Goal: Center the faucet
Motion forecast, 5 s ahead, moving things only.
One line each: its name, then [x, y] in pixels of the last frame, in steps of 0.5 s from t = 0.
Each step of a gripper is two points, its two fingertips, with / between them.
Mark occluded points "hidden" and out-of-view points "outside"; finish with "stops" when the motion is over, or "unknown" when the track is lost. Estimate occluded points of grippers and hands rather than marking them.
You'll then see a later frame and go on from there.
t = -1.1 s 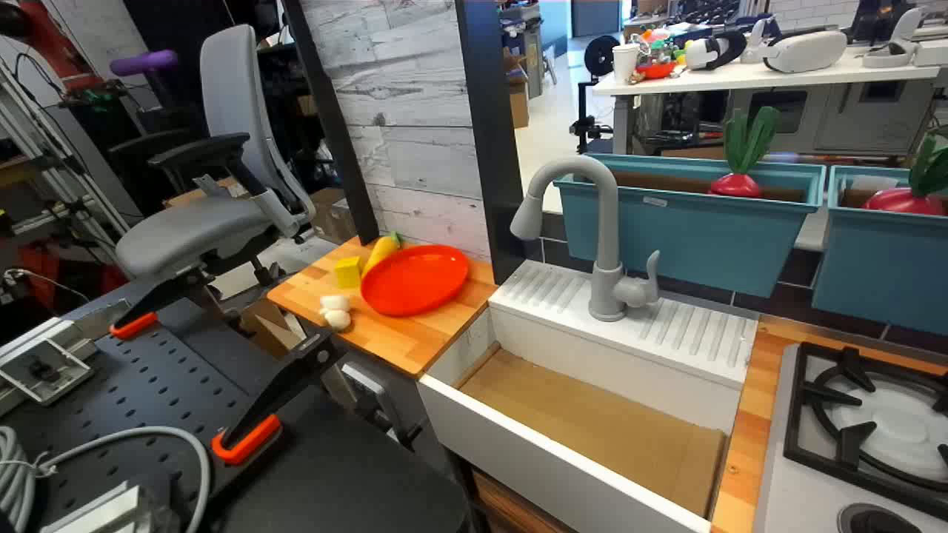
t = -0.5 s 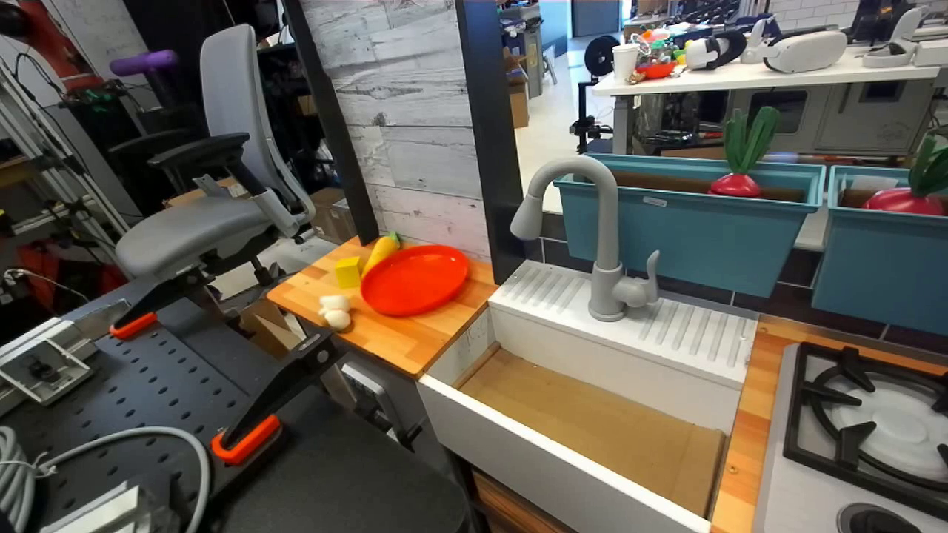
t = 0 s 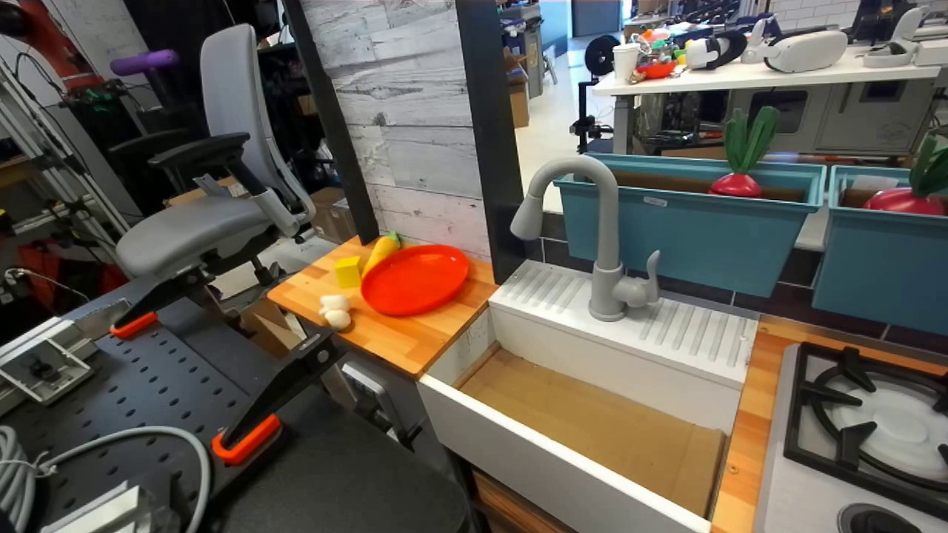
gripper: outside outside [508, 119]/[501, 78] [512, 156]/[507, 109] [512, 156]/[507, 109] [510, 162]/[506, 113] [479, 196]/[486, 148] [504, 181]/[509, 140] [547, 197]/[549, 157] [558, 215]/[557, 197] [558, 209]/[557, 206]

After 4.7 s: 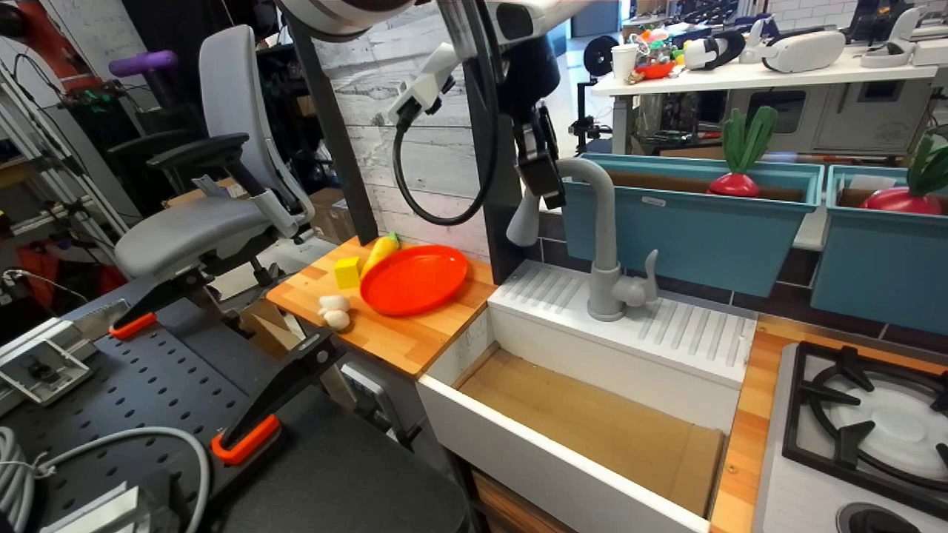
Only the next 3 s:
gripper: [557, 209]/[557, 202] [558, 210]/[557, 207] [566, 216]/[563, 212] [576, 222]/[571, 220] [591, 228]/[571, 220] [626, 230]/[563, 213] [605, 213]/[530, 196]

